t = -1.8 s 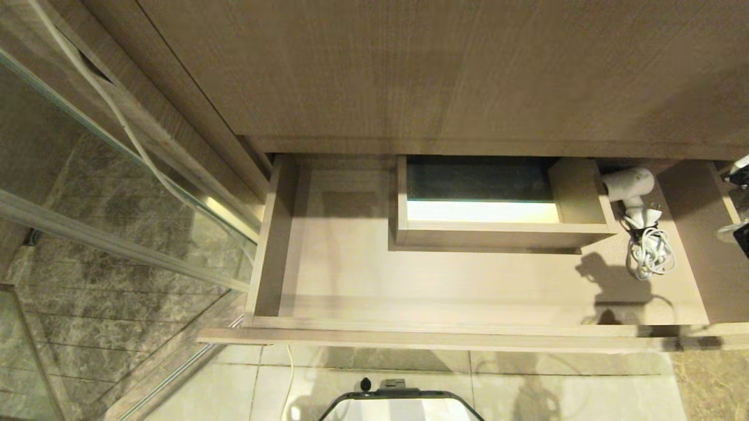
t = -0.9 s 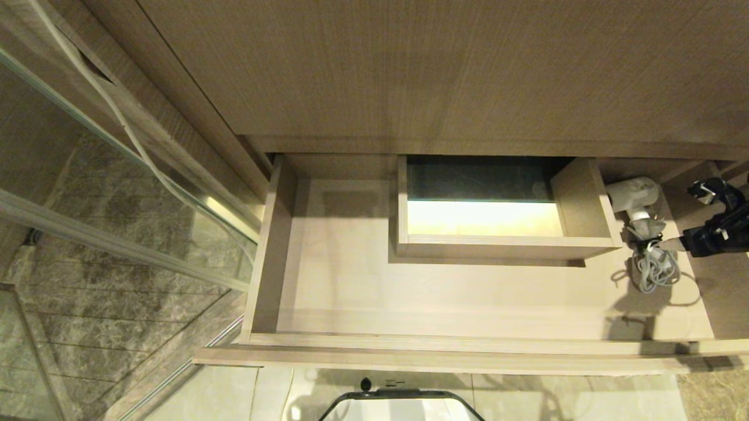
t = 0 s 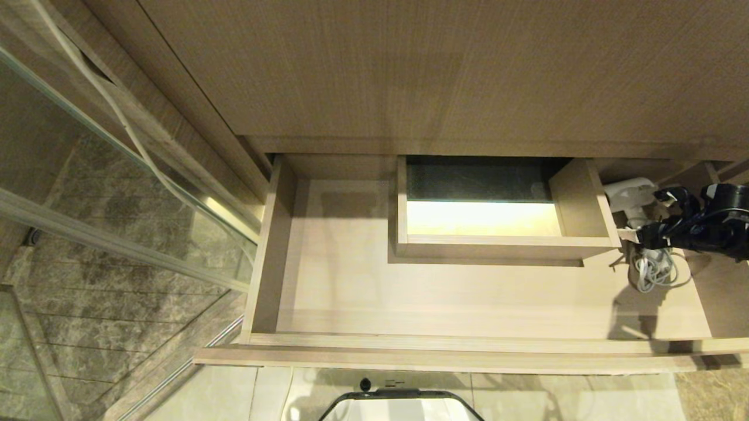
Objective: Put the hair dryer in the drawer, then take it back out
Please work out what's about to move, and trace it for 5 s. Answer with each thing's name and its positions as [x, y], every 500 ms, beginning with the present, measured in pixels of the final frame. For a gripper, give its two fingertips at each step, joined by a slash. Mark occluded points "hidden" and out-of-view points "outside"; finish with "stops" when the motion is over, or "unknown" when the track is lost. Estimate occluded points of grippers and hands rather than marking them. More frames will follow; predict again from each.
white hair dryer: [641, 218] [645, 216] [660, 210] [698, 179] [731, 156] [745, 156] hidden hidden hidden hidden hidden
wooden drawer: [496, 264] [496, 264] [496, 264] [496, 264] [496, 264] [496, 265] [492, 269] [484, 275] [478, 282] [477, 295] [479, 314]
robot's right gripper: [618, 239]/[655, 231] [632, 237]/[651, 232] [657, 224]/[677, 220] [709, 222]/[732, 213] outside outside outside stops

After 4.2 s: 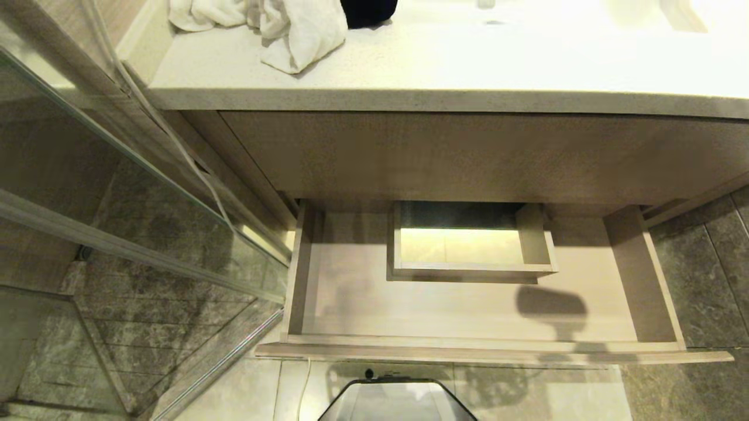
white hair dryer: hidden hidden hidden hidden hidden [745, 77] [745, 77] [745, 77] [739, 60] [731, 39] hidden
wooden drawer: [475, 284] [478, 303] [480, 322] [482, 337] [482, 337] [482, 337] [482, 337] [482, 337] [480, 324] [478, 304] [480, 288]

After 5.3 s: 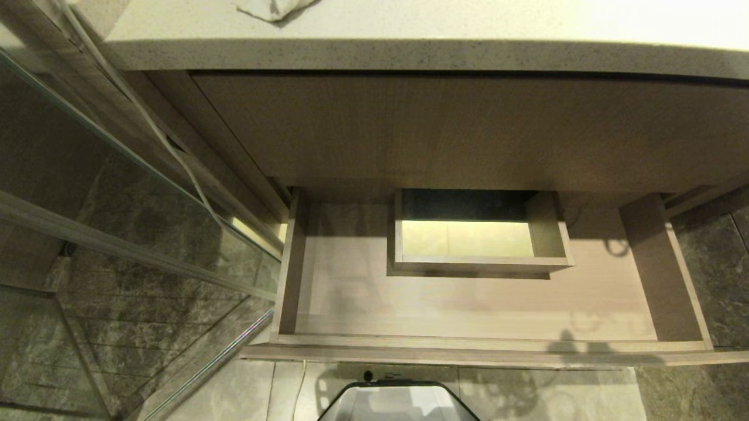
wooden drawer: [481, 280] [487, 274] [494, 268] [494, 268] [494, 268] [494, 263] [491, 234] [487, 199] [485, 186] stops
robot's right gripper: outside outside outside outside outside outside [732, 303]/[733, 303] [724, 248]/[725, 247] [746, 274]/[747, 274] outside outside

